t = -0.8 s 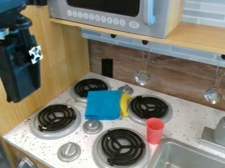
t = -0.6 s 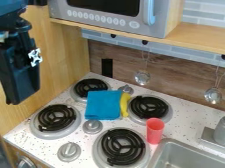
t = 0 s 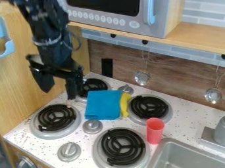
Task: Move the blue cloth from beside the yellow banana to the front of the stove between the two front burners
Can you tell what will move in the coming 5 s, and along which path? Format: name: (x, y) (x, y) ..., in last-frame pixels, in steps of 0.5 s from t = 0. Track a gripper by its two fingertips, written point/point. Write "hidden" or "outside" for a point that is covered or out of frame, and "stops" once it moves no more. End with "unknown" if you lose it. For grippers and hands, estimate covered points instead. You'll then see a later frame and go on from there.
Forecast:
blue cloth: (103, 105) (103, 105) (103, 105) (102, 105) (101, 106) (96, 112) (90, 121) (82, 133) (83, 135) (86, 134) (86, 134)
black robot gripper: (46, 92)/(71, 99) (69, 92)/(91, 98) (92, 91)/(111, 96) (99, 93)/(118, 97) (96, 97)/(115, 100) (87, 107)/(107, 109) (80, 117)/(100, 120) (68, 126)/(91, 131) (52, 138)/(76, 142) (51, 137)/(76, 141) (64, 123)/(89, 126)

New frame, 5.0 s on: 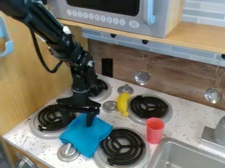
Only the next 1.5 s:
black robot gripper: (64, 123)/(89, 126) (71, 118)/(93, 120) (77, 110)/(97, 110) (79, 98)/(100, 97)

